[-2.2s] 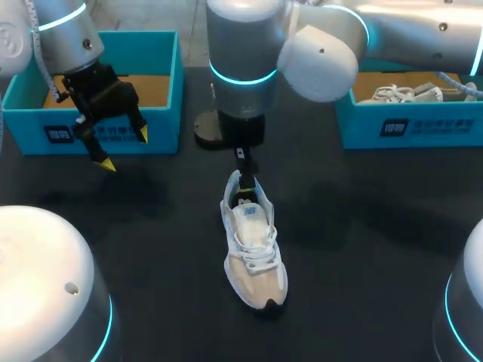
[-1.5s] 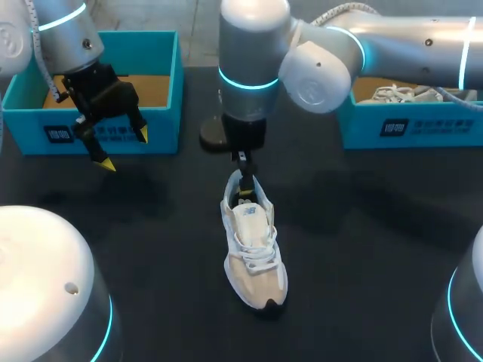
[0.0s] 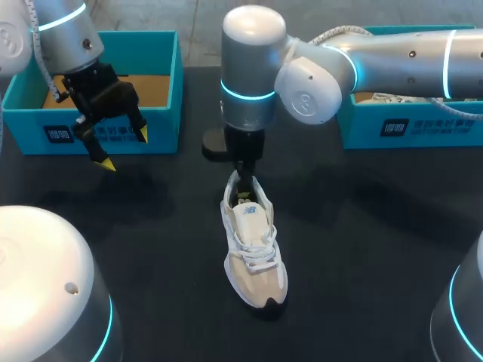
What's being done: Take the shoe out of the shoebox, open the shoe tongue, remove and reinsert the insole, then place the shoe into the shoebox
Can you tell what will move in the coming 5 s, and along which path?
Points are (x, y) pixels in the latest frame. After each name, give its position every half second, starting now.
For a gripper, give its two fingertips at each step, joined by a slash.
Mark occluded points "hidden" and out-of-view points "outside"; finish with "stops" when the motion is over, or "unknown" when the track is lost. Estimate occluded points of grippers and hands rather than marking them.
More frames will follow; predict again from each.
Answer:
white and beige sneaker: (254, 243) (268, 216) (281, 189) (301, 162) (325, 135) (348, 108) (363, 85) (373, 64) (383, 44) (389, 23) (396, 12)
robot's left gripper: (141, 143)/(114, 168) (141, 143)/(114, 168) (141, 143)/(114, 168) (141, 143)/(114, 168) (139, 139)/(113, 165) (108, 121)/(97, 149) (62, 111)/(69, 131) (51, 110)/(72, 125) (22, 104)/(54, 108) outside/(36, 99) outside/(35, 93)
robot's right gripper: (243, 196)/(240, 179) (243, 189)/(243, 185) (266, 153)/(265, 149) (284, 113)/(284, 108) (296, 109)/(296, 104) (332, 64)/(332, 59) (364, 34)/(363, 29) (366, 32)/(365, 28) (393, 4)/outside outside outside

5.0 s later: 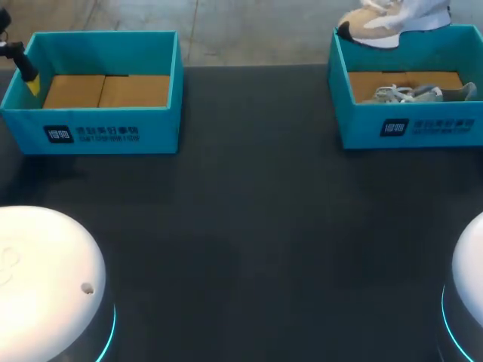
white and beige sneaker: (396, 12) (400, 6) (405, 4) (410, 3) (413, 3) (411, 14) (412, 31) (412, 35) (413, 36) (416, 36) (414, 44)
robot's right gripper: outside outside outside outside outside (470, 9)/(475, 8) (467, 30)/(472, 28) (463, 31)/(469, 30) (463, 32)/(469, 31) (470, 33)/(476, 32) (467, 43)/(473, 42)

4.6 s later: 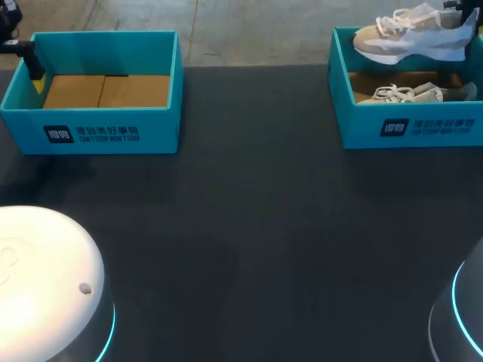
white and beige sneaker: (417, 36) (413, 46) (410, 56) (408, 63) (407, 68) (407, 70) stops
robot's right gripper: (471, 34)/(476, 34) (467, 45)/(472, 44) (463, 56)/(469, 55) (461, 61)/(467, 60) (457, 68)/(463, 68) (457, 76)/(462, 75) (460, 75)/(465, 74) (459, 72)/(464, 71) (459, 74)/(464, 74) (456, 72)/(466, 71) (453, 71)/(472, 69)

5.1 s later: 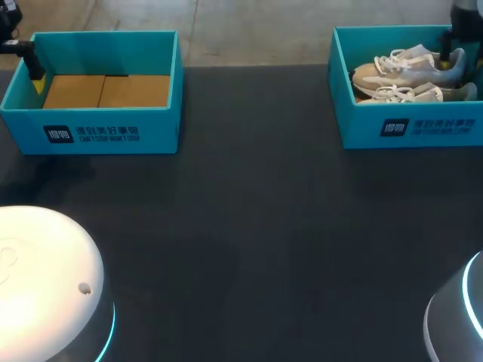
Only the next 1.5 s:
robot's right gripper: (450, 69)/(474, 67) (444, 55)/(479, 53) (436, 42)/(473, 41) (426, 40)/(465, 40)

